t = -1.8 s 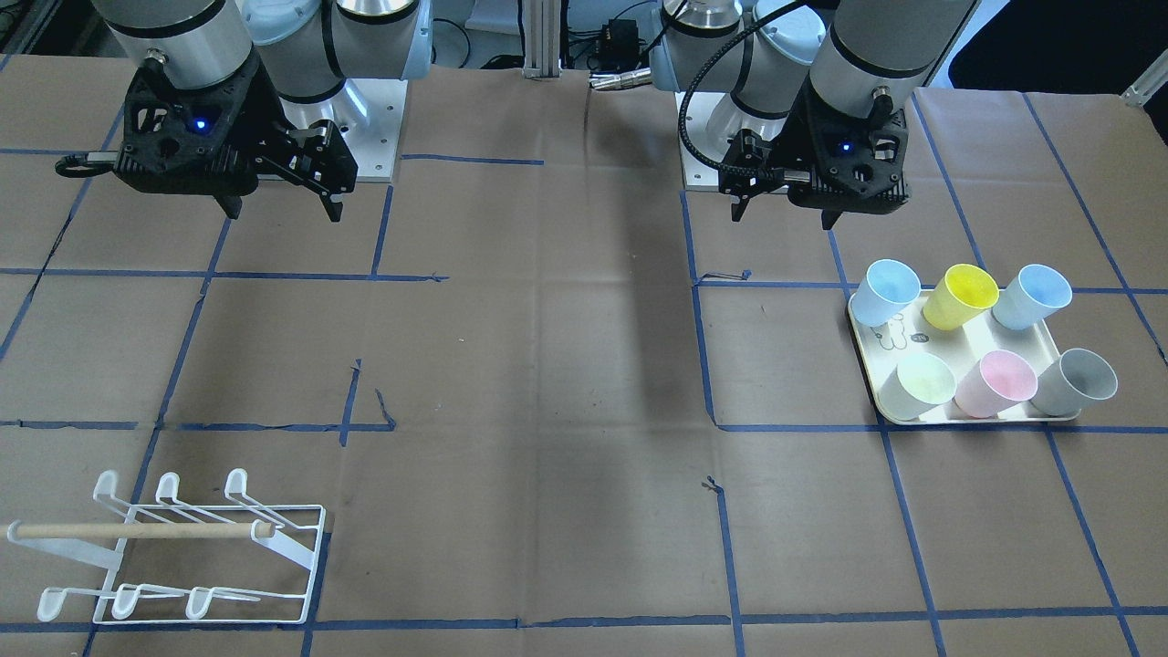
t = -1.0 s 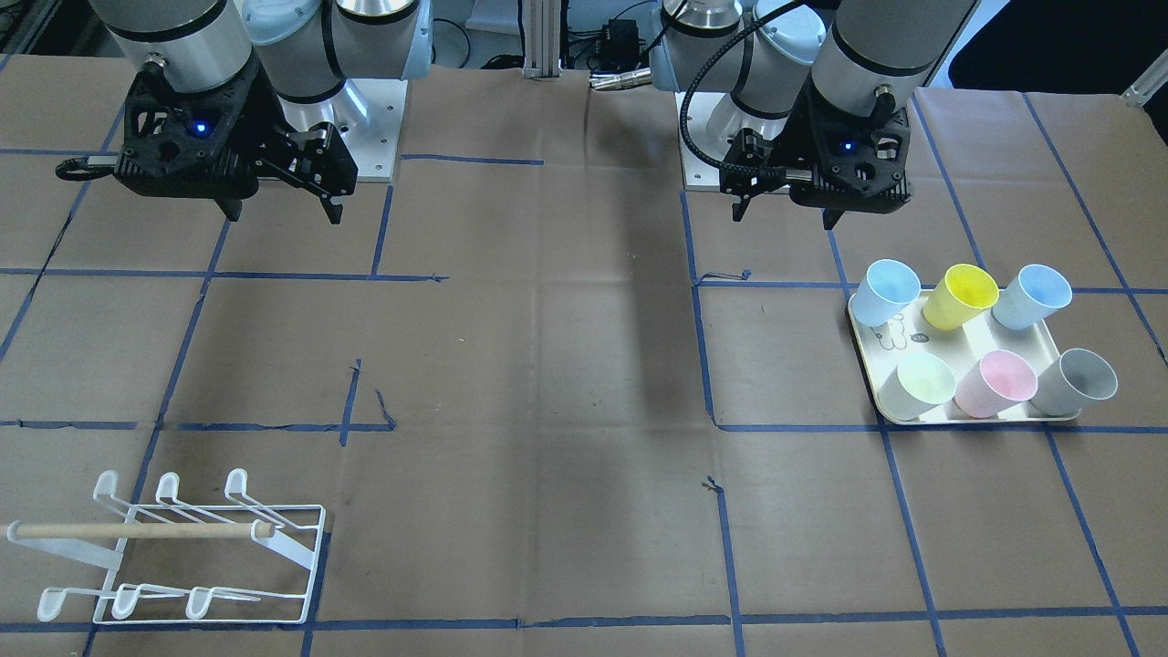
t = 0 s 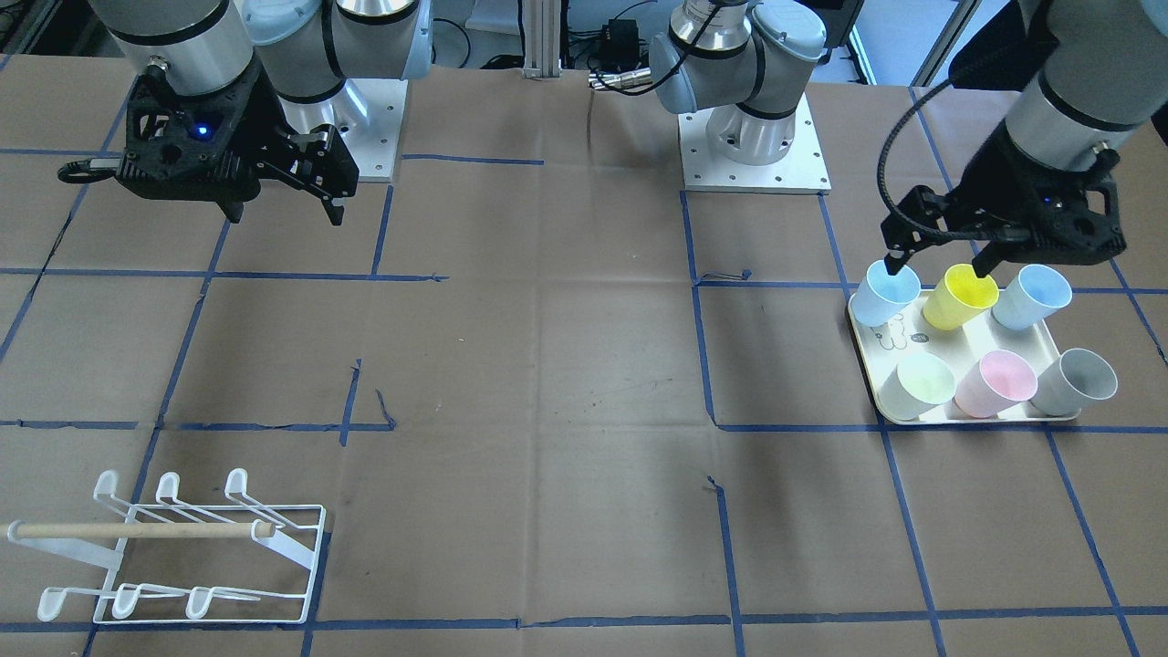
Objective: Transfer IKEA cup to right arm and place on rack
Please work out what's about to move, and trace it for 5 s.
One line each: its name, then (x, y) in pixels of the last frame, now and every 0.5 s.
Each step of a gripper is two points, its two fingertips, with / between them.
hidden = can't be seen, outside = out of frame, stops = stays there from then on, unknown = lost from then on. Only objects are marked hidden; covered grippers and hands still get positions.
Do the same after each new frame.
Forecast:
white cup: (916, 385) (916, 385) (916, 385) (916, 385) (916, 385) (916, 385) (916, 385) (916, 385) (923, 379) (942, 361) (954, 354)
robot's left gripper: (973, 270)/(893, 268) (1025, 311)/(952, 314) (984, 344)/(917, 346) (939, 348)/(876, 350) (936, 352)/(874, 354) (937, 360)/(875, 362) (929, 368)/(867, 369) (928, 371)/(869, 372) (908, 378)/(887, 378) (911, 375)/(909, 375) (948, 312)/(946, 312)
robot's right gripper: (336, 218)/(245, 216) (338, 220)/(247, 218) (340, 234)/(250, 232) (384, 290)/(301, 293) (418, 322)/(355, 318) (453, 321)/(411, 322) (466, 289)/(445, 301) (478, 262)/(467, 278) (474, 245)/(465, 272) (466, 243)/(458, 271) (459, 246)/(451, 274)

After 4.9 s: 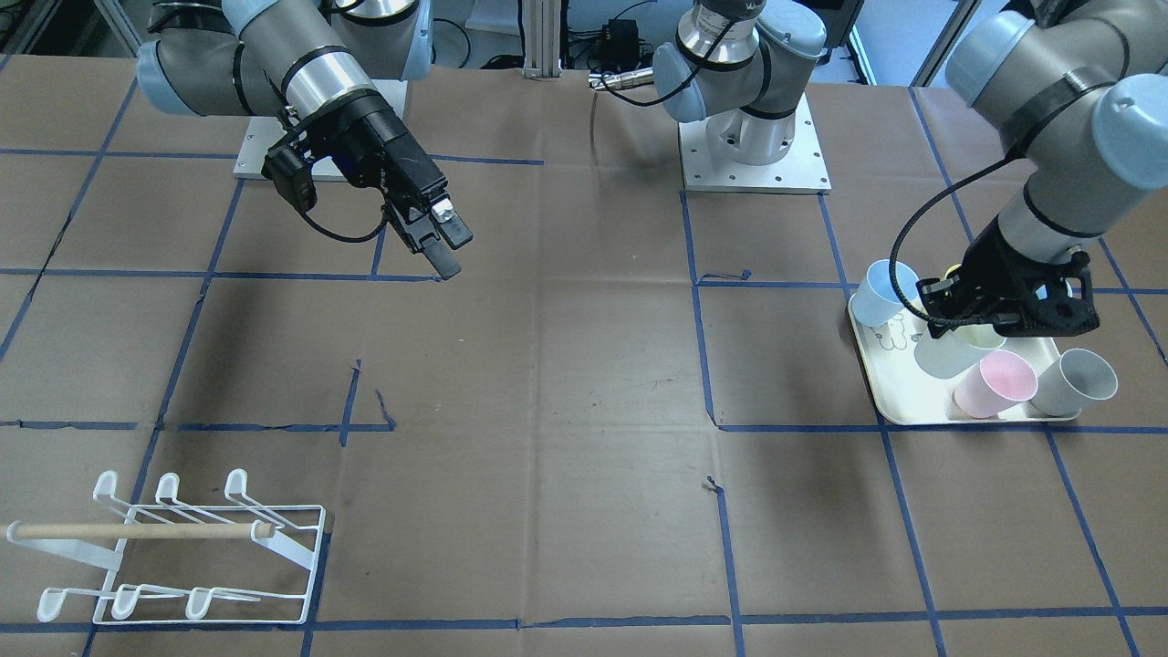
white cup: (956, 349) (949, 369) (941, 389) (900, 399) (798, 390) (696, 382) (619, 353) (574, 334) (558, 325) stops
robot's left gripper: (935, 333)/(933, 333) (979, 287)/(977, 287) (954, 340)/(952, 340) (906, 379)/(904, 377) (821, 388)/(818, 386) (680, 343)/(678, 341) (604, 319)/(603, 317) (561, 298)/(560, 296) (555, 294)/(553, 292) stops
robot's right gripper: (463, 244)/(454, 273) (457, 252)/(449, 279) (458, 255)/(450, 280) (459, 257)/(450, 281) (459, 258)/(451, 282) (459, 259)/(451, 282) (452, 277)/(446, 292) (442, 265)/(446, 275) (462, 253)/(462, 267) (503, 276)/(496, 286) (521, 296)/(511, 304)

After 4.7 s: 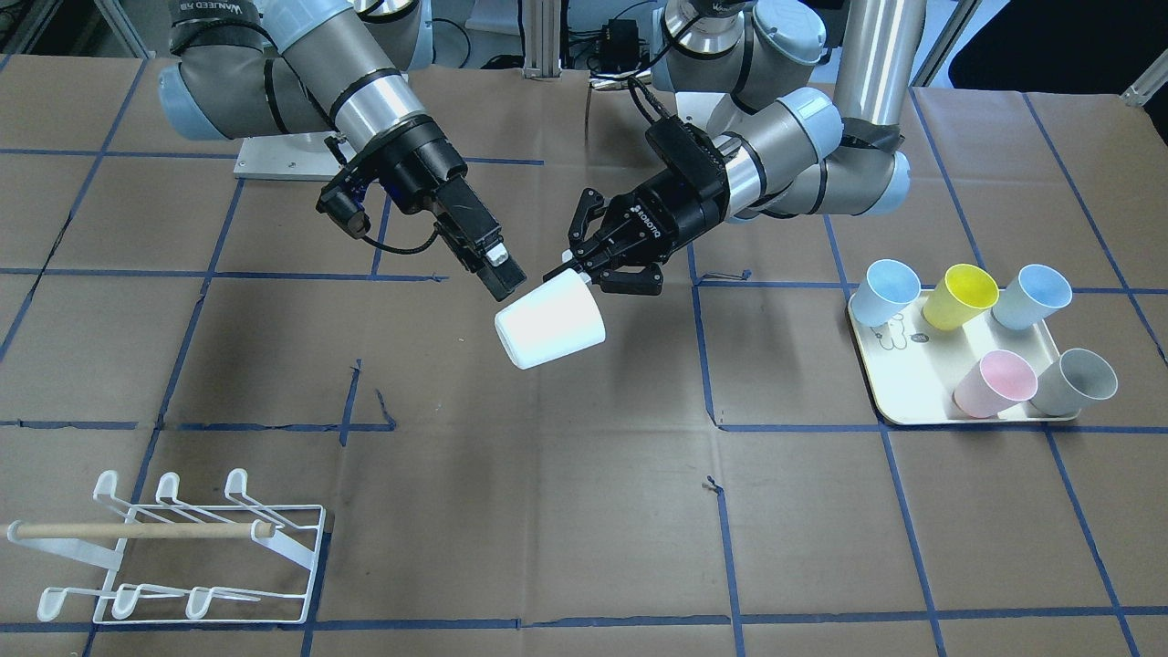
white cup: (551, 321) (551, 321) (551, 321) (551, 321) (551, 321) (551, 321) (551, 321) (551, 321) (510, 348) (446, 389) (381, 431)
robot's left gripper: (547, 289)/(546, 287) (547, 290)/(546, 288) (547, 290)/(546, 288) (547, 290)/(546, 288) (547, 291)/(546, 289) (547, 291)/(546, 289) (548, 290)/(546, 288) (556, 299)/(540, 277) (593, 317)/(545, 252) (693, 354)/(630, 289) (796, 434)/(716, 384)
robot's right gripper: (516, 286)/(507, 295) (523, 306)/(513, 312) (527, 325)/(516, 329) (531, 332)/(519, 335) (539, 335)/(525, 337) (541, 337)/(528, 339) (545, 340)/(534, 341) (545, 340)/(534, 341) (543, 342)/(531, 345) (500, 375)/(488, 379) (388, 435)/(365, 445)

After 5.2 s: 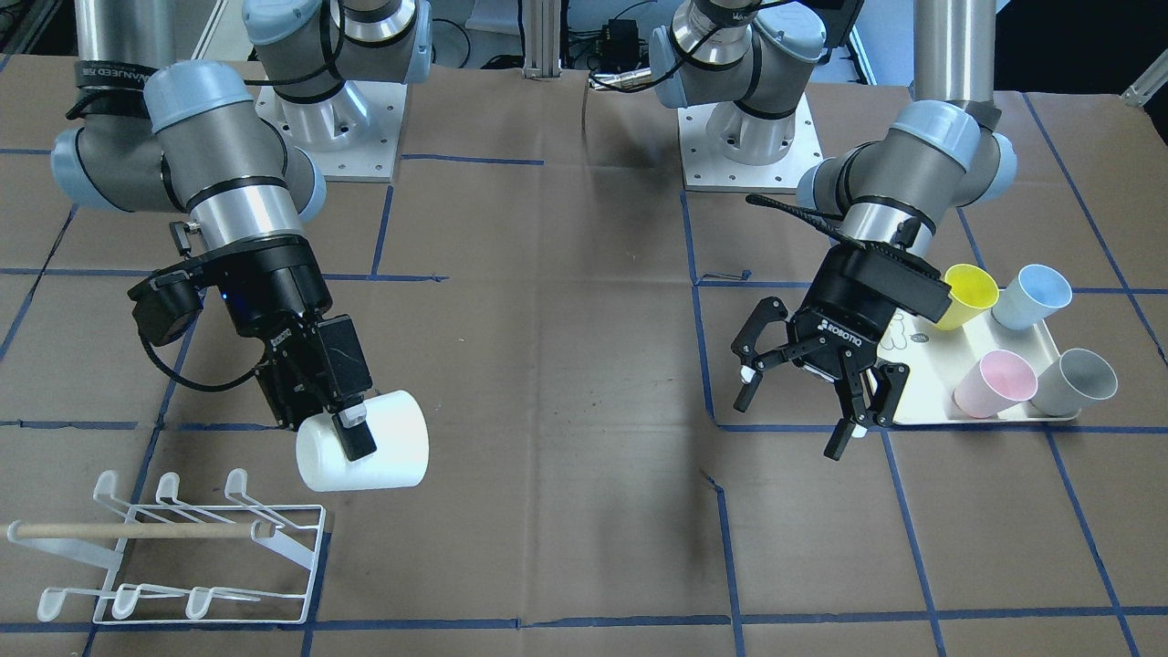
white cup: (361, 443) (274, 497) (225, 538) (177, 578) (140, 610) (161, 601) (184, 595) (217, 611) stops
robot's left gripper: (822, 455)/(740, 411) (857, 476)/(769, 453) (848, 389)/(762, 381) (855, 277)/(769, 274) (851, 251)/(767, 248) (885, 235)/(807, 239) (934, 215)/(862, 218) (945, 199)/(881, 200) (932, 225)/(872, 227) (914, 257)/(857, 258) (907, 276)/(852, 275)
robot's right gripper: (365, 452)/(334, 463) (283, 507)/(219, 515) (185, 577)/(106, 583) (148, 623)/(67, 627) (166, 625)/(89, 629) (192, 613)/(118, 618) (205, 604)/(122, 609) (208, 598)/(107, 603) (203, 576)/(93, 584) (225, 482)/(110, 496) (307, 394)/(221, 417)

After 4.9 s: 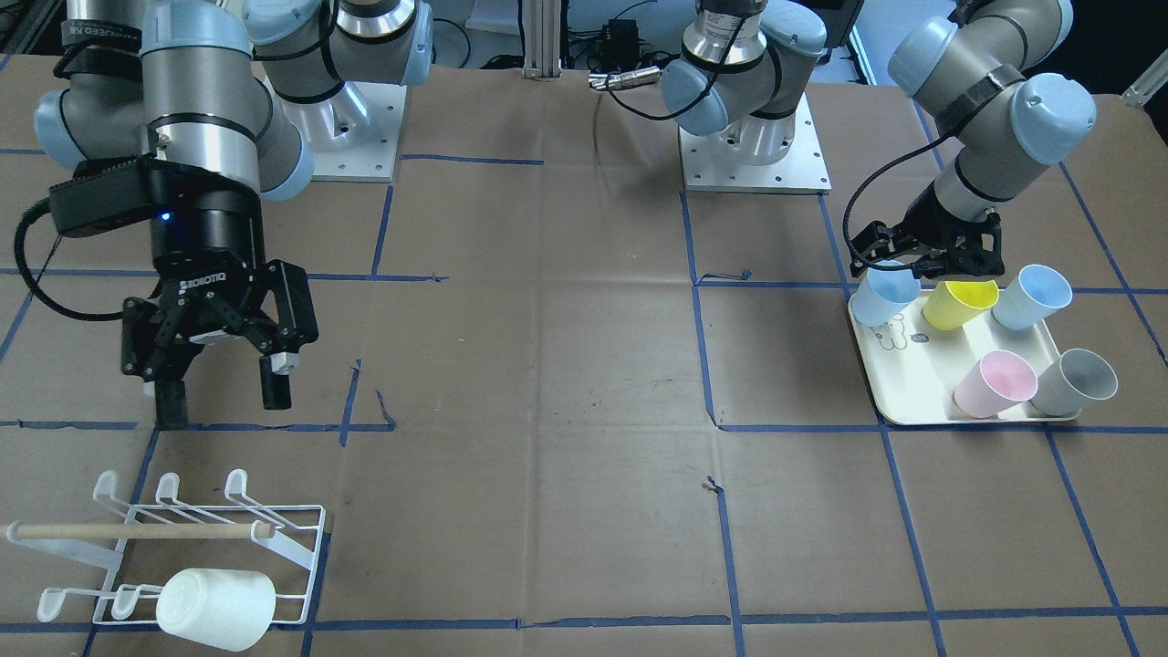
light blue cup: (885, 292) (885, 292) (890, 294) (899, 299) (924, 300) (976, 292) (1038, 285) (982, 364) (878, 425) (772, 416) (682, 385)
robot's left gripper: (910, 273)/(854, 272) (894, 281)/(840, 279) (894, 283)/(839, 282) (881, 288)/(860, 288) (898, 294)/(896, 294) (959, 274)/(957, 274) (1020, 264)/(1019, 264) (959, 341)/(958, 340) (869, 385)/(867, 384) (761, 381)/(759, 379) (653, 335)/(652, 334)
robot's right gripper: (273, 410)/(177, 430) (376, 364)/(314, 391) (412, 339)/(392, 360) (430, 311)/(431, 337) (426, 302)/(436, 329) stops

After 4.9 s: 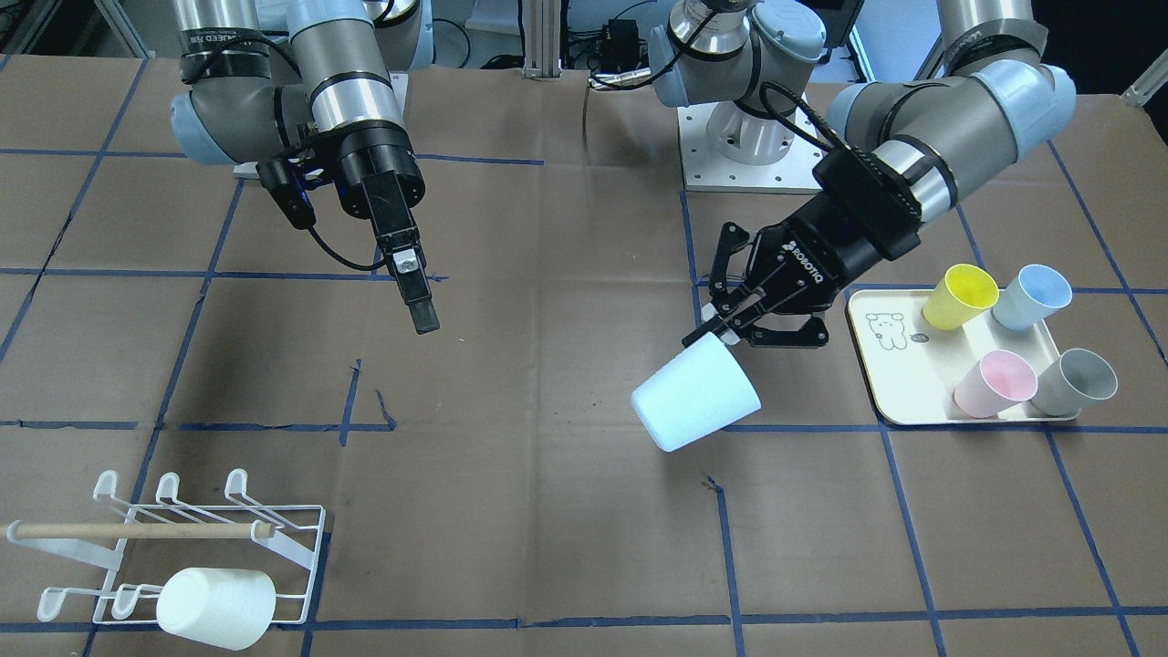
light blue cup: (695, 394) (649, 363) (602, 332) (558, 303) stops
robot's left gripper: (684, 351)/(682, 349) (601, 301)/(600, 299) (576, 281)/(575, 279) (559, 268)/(557, 266) stops
robot's right gripper: (418, 303)/(429, 329) (425, 310)/(438, 329) (444, 300)/(461, 314) (472, 296)/(486, 306) (485, 300)/(499, 305) (504, 296)/(516, 300) (518, 300)/(529, 302) (532, 314)/(540, 312) (541, 314)/(547, 313) stops

